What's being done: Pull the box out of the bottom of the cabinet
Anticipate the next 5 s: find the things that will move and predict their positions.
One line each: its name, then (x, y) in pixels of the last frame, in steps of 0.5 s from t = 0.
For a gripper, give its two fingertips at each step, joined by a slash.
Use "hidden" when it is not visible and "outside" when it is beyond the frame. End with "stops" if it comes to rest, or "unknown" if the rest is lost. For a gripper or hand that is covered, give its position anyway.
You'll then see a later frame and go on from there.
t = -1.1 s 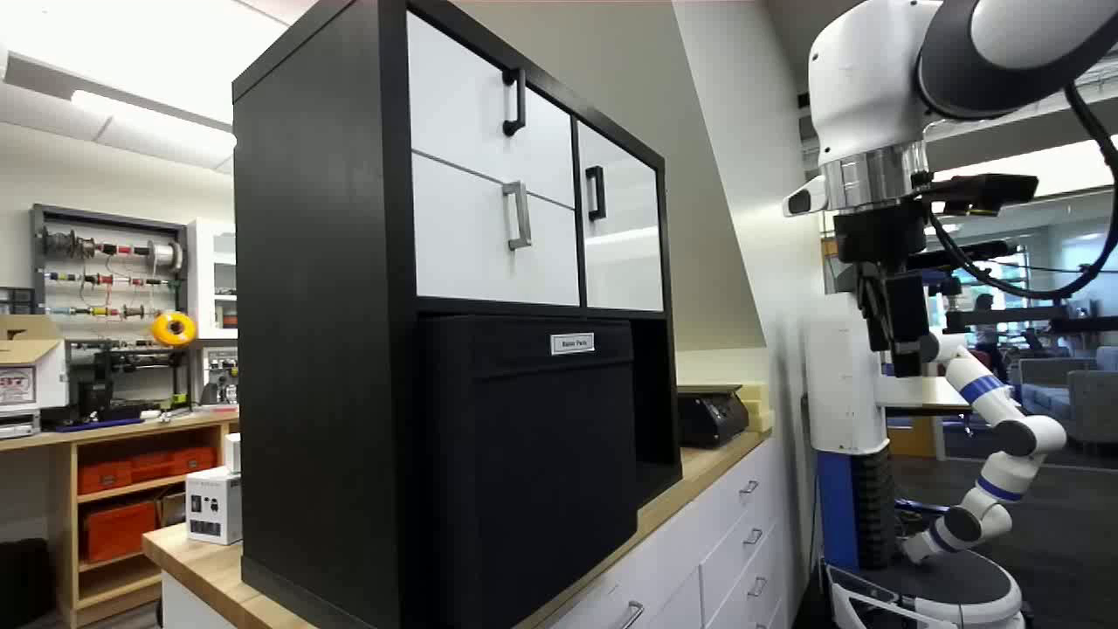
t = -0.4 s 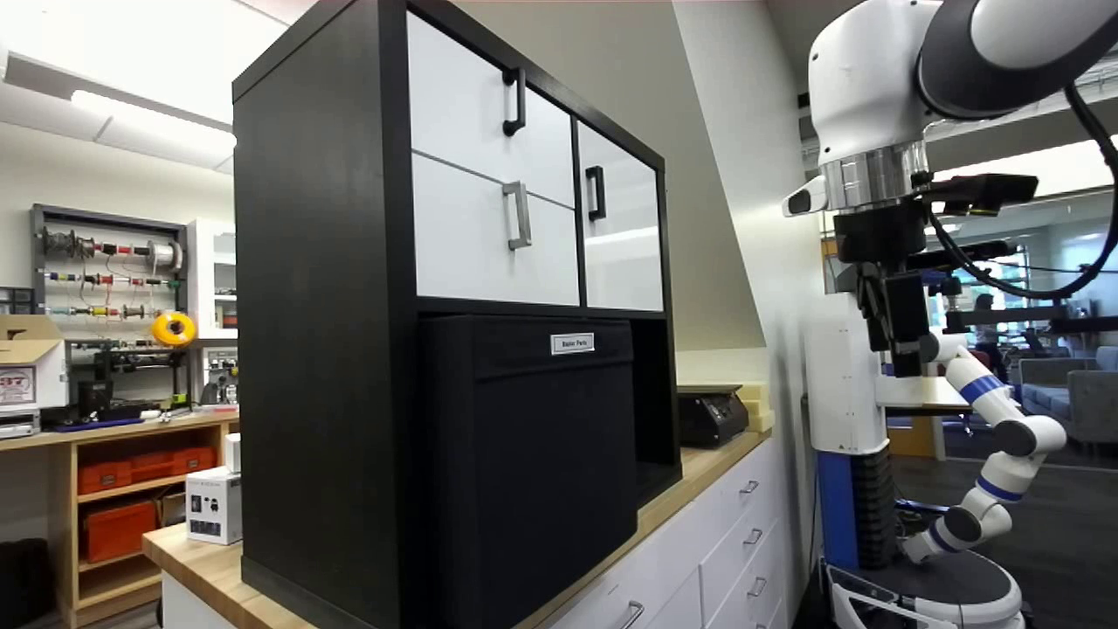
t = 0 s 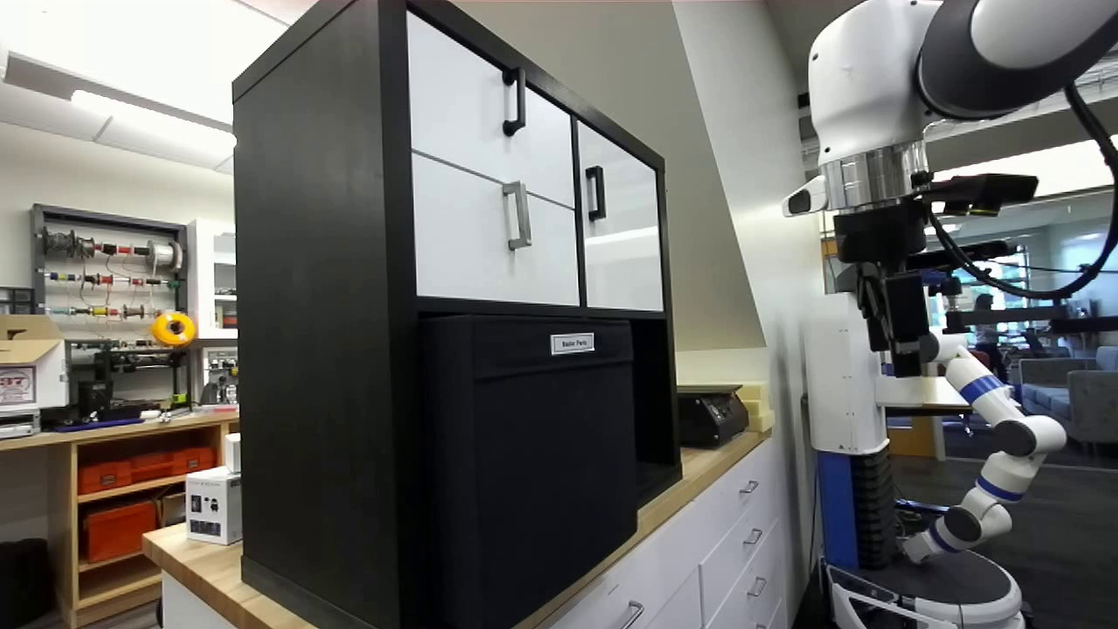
gripper: (881, 350)/(905, 374) (872, 355)/(897, 379) (830, 351)/(846, 370) (765, 343)/(769, 358) (704, 337)/(707, 352) (662, 325)/(678, 341) (630, 305)/(651, 321) (601, 311)/(624, 332) (579, 332)/(606, 358) (580, 348)/(598, 367) (584, 354)/(589, 360)

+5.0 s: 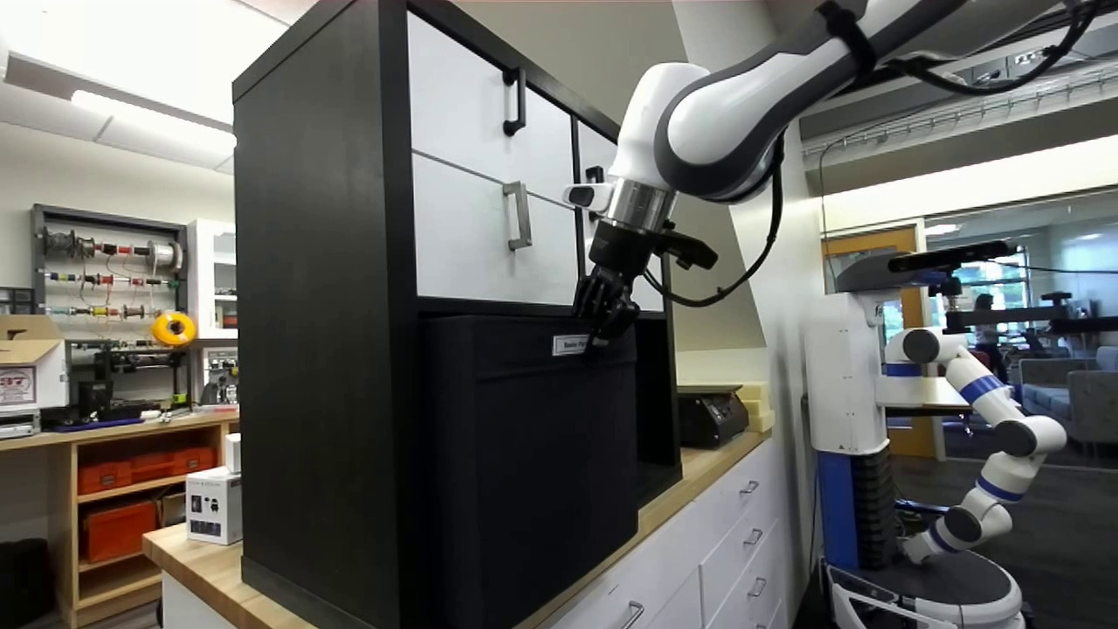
black fabric storage box: (505, 456) (506, 456) (509, 457) (517, 458) (526, 460) (536, 462) (545, 463) stops
gripper: (584, 354)/(589, 360) (586, 355)/(592, 360) (597, 356)/(603, 361) (611, 357)/(617, 362) (631, 358)/(638, 363) (653, 359)/(661, 365) (671, 360)/(679, 366) (674, 360)/(686, 369) (673, 350)/(708, 373) (674, 297)/(720, 321) (726, 278)/(770, 288)

